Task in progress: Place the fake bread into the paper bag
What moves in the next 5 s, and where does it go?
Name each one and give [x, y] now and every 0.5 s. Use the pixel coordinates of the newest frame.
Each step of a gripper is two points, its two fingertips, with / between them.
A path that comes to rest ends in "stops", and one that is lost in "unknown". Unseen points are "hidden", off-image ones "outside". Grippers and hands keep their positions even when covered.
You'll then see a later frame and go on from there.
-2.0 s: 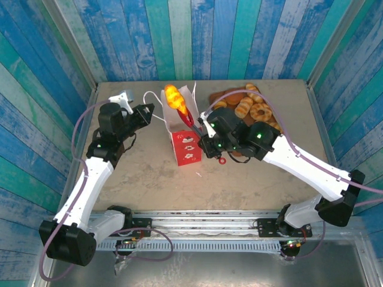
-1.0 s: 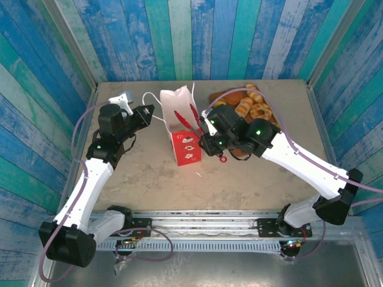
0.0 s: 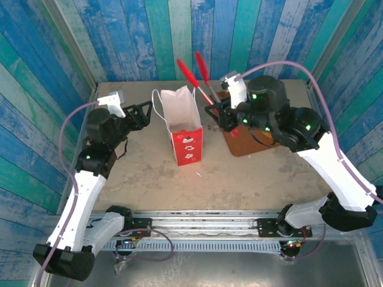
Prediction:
twisted bread loaf: hidden [244, 108] [244, 108] [244, 108] [243, 108] [243, 108] [243, 108] [243, 107] [242, 106] [241, 104] [226, 90]
red kitchen tongs: [209, 94] [252, 97] [250, 113] [248, 127] [245, 133] [243, 130] [240, 128] [241, 128] [244, 129] [246, 131] [237, 125]
robot's left gripper: [136, 106]/[151, 103] [121, 113]/[141, 110] [120, 114]/[140, 110] [120, 114]/[140, 111] [119, 117]/[140, 114] [118, 118]/[139, 115] [119, 118]/[140, 115] [120, 118]/[141, 115] [120, 117]/[141, 114] [120, 112]/[140, 108] [134, 102]/[152, 98]
robot's right gripper: [206, 109]/[214, 104] [246, 105]/[256, 103] [244, 122]/[253, 121] [241, 140]/[249, 141] [238, 144]/[246, 146] [235, 138]/[244, 140] [234, 134]/[243, 136] [237, 133]/[242, 135] [242, 138]/[247, 140] [242, 137]/[246, 137] [239, 128]/[244, 126]

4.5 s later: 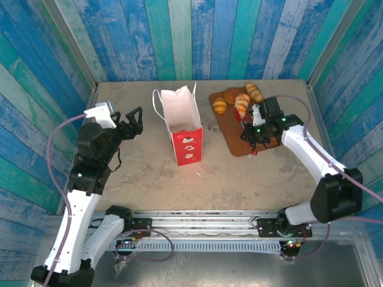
twisted bread loaf: [242, 105] [227, 91] [211, 83] [188, 91] [179, 99] [181, 108] [186, 121] [188, 127] stops
red kitchen tongs: [247, 131] [238, 125] [228, 123] [211, 130] [201, 134] [200, 135] [203, 135] [204, 134] [205, 125] [224, 107] [252, 112]
robot's left gripper: [120, 112]/[140, 109] [132, 101]/[150, 97] [144, 99]/[158, 95] [152, 98]/[157, 96] [152, 105]/[153, 105] [150, 109]/[150, 108] [150, 109]/[150, 109] [148, 110]/[152, 109] [139, 108]/[156, 103] [115, 106]/[136, 101] [108, 116]/[130, 112]
robot's right gripper: [241, 137]/[246, 138] [240, 128]/[244, 127] [228, 134]/[233, 131] [209, 142]/[213, 138] [201, 145]/[204, 142] [201, 145]/[205, 143] [201, 145]/[208, 142] [201, 145]/[208, 141] [198, 138]/[205, 134] [217, 114]/[224, 111] [241, 122]/[248, 122]

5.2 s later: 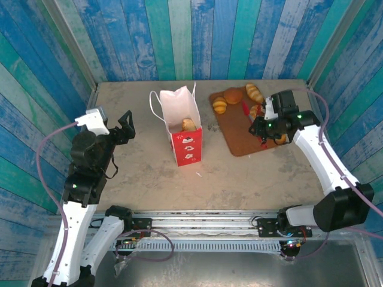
ring-shaped bread: [261, 114] [261, 114] [261, 114] [260, 113] [260, 112] [259, 108] [251, 99] [243, 84] [224, 74] [196, 74] [184, 82]
red kitchen tongs: [257, 124] [263, 124] [260, 120] [260, 120] [259, 120] [259, 118] [254, 117] [247, 113] [231, 109] [207, 111] [197, 116]
robot's left gripper: [108, 116]/[130, 112] [109, 119]/[132, 115] [109, 119]/[132, 115] [110, 119]/[133, 115] [110, 118]/[133, 114] [110, 118]/[133, 114] [110, 118]/[133, 114] [117, 115]/[138, 111] [128, 103]/[146, 97] [136, 100]/[153, 94] [143, 104]/[155, 99]
robot's right gripper: [250, 130]/[257, 132] [257, 131]/[265, 132] [255, 127]/[263, 127] [255, 128]/[263, 128] [257, 127]/[264, 127] [255, 126]/[259, 126] [254, 123]/[258, 123] [245, 121]/[249, 120] [228, 121]/[232, 119] [204, 122]/[208, 118] [191, 127]/[195, 124]

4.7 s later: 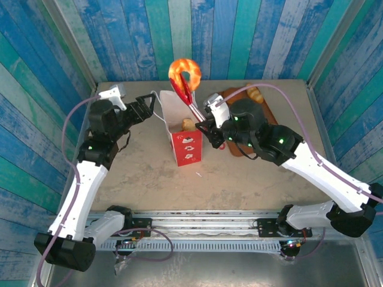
ring-shaped bread: [185, 75] [184, 87] [182, 98] [179, 113] [176, 124] stops
red kitchen tongs: [198, 112] [196, 119] [193, 125] [191, 130] [191, 129] [195, 116] [219, 99] [269, 96] [275, 114] [268, 116] [263, 109]
robot's left gripper: [138, 103]/[154, 96] [145, 108]/[155, 104] [147, 114]/[154, 111] [146, 114]/[153, 111] [146, 114]/[153, 111] [144, 113]/[155, 109] [115, 114]/[135, 112] [101, 129]/[124, 125] stops
robot's right gripper: [197, 125]/[201, 121] [184, 131]/[188, 128] [182, 139]/[185, 138] [187, 140]/[191, 140] [187, 140]/[192, 139] [187, 130]/[193, 129] [206, 104]/[211, 102] [257, 102]/[267, 103] [265, 122]/[275, 124] [263, 126]/[272, 127] [258, 115]/[267, 114]

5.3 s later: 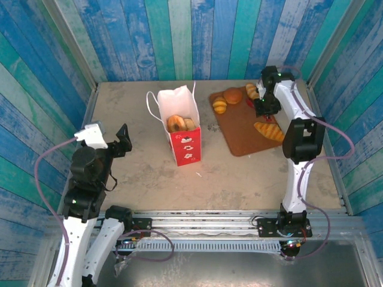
long striped bread roll: [254, 93] [254, 93] [254, 92] [254, 88] [260, 83] [258, 67] [226, 66] [192, 78] [173, 91] [176, 102] [175, 108]
red kitchen tongs: [262, 108] [262, 105] [262, 105] [263, 105] [267, 111] [265, 107] [240, 111] [212, 120] [195, 129] [197, 137] [197, 140]
robot's left gripper: [102, 129]/[126, 125] [100, 128]/[124, 123] [98, 127]/[122, 122] [98, 127]/[122, 122] [107, 119]/[130, 115] [132, 103]/[152, 99] [143, 94]/[155, 92] [146, 94]/[151, 93] [147, 97]/[148, 97] stops
robot's right gripper: [257, 116]/[266, 115] [258, 113]/[266, 112] [259, 114]/[264, 113] [260, 115]/[264, 114] [264, 117]/[269, 117] [258, 114]/[262, 114] [235, 121]/[239, 120] [196, 131]/[200, 129] [192, 142]/[196, 141] [192, 148]/[197, 147] [192, 150]/[198, 148]

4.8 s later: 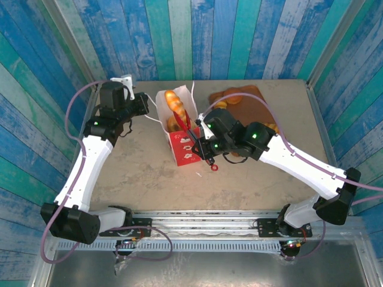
long striped bread roll: [176, 106] [174, 111] [173, 122] [173, 130] stops
red kitchen tongs: [197, 139] [196, 140] [196, 138] [196, 129] [219, 111] [248, 102] [244, 122] [234, 124] [231, 122] [229, 120] [227, 119]
robot's left gripper: [147, 97]/[147, 97] [147, 97]/[147, 97] [147, 97]/[147, 97] [142, 97]/[151, 95] [128, 95]/[149, 91] [118, 102]/[139, 96] [112, 112]/[134, 107] [112, 113]/[135, 108] [116, 116]/[137, 111] stops
robot's right gripper: [193, 150]/[198, 148] [192, 150]/[198, 148] [191, 149]/[199, 146] [191, 143]/[198, 140] [210, 110]/[218, 107] [240, 111]/[250, 111] [236, 129]/[245, 131] [226, 130]/[233, 132] [222, 125]/[229, 128] [221, 123]/[227, 126] [221, 124]/[225, 126]

